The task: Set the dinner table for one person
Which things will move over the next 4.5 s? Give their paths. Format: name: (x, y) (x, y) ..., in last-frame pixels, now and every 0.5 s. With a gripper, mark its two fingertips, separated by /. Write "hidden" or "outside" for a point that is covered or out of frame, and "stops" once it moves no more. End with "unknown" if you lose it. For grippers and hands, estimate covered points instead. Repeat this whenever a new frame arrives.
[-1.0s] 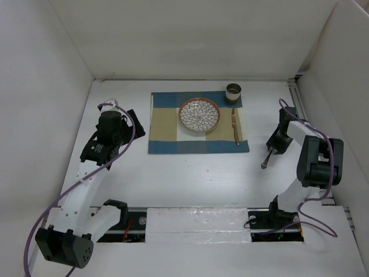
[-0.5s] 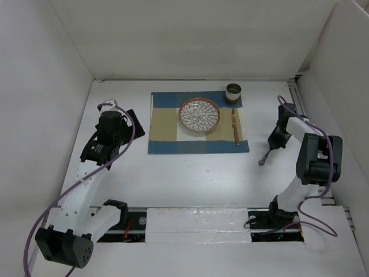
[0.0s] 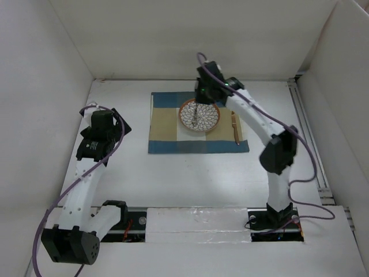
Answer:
metal fork: (196, 104) (168, 131) (166, 126) stops
robot's left gripper: (105, 139)/(124, 126) (110, 139)/(129, 127) (111, 138)/(130, 127) (113, 138)/(132, 127) (113, 137)/(133, 126) (114, 137)/(133, 126) (114, 137)/(133, 126) (108, 139)/(127, 127) (78, 135)/(100, 117) (60, 159)/(80, 138)
robot's right gripper: (197, 101)/(197, 101) (169, 132)/(169, 132) (164, 126)/(164, 126) (167, 124)/(167, 124) (166, 123)/(166, 123) (165, 124)/(166, 124) (163, 122)/(170, 123) (199, 101)/(220, 104) (300, 122)/(323, 133) (324, 142)/(347, 152)

